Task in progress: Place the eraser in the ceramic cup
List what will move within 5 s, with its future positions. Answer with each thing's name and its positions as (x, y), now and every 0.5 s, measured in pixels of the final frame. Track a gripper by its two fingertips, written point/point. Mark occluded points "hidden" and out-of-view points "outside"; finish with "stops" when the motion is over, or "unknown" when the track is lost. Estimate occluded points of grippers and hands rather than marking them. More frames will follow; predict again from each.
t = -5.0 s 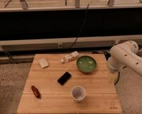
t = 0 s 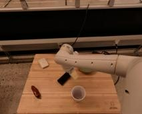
robot's right gripper: (75, 79)/(64, 69) (72, 80)/(61, 71) (70, 80)/(59, 71) (70, 80)/(58, 72) (69, 80)/(57, 72) (68, 80)/(56, 73) (68, 79)/(55, 74) (68, 79)/(54, 75) (68, 79)/(54, 76) stops

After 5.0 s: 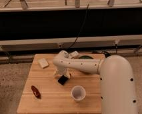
black eraser: (65, 78) (64, 78) (64, 78) (64, 78) (63, 78) (63, 78) (63, 78) (62, 78) stops
robot's right gripper: (68, 78)/(54, 77) (68, 78)/(54, 77) (67, 79)/(54, 78) (67, 79)/(54, 78) (63, 79)/(58, 78) (61, 78)/(60, 78) (61, 78)/(59, 78) (61, 78)/(59, 78) (61, 76)/(60, 76) stops

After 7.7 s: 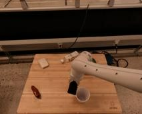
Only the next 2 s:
black eraser: (73, 87) (73, 85) (77, 90) (78, 92) (79, 95)
robot's right gripper: (73, 84)/(71, 83) (74, 82)/(72, 82) (77, 86)/(75, 85) (84, 91)/(73, 89) (89, 93)/(71, 88)

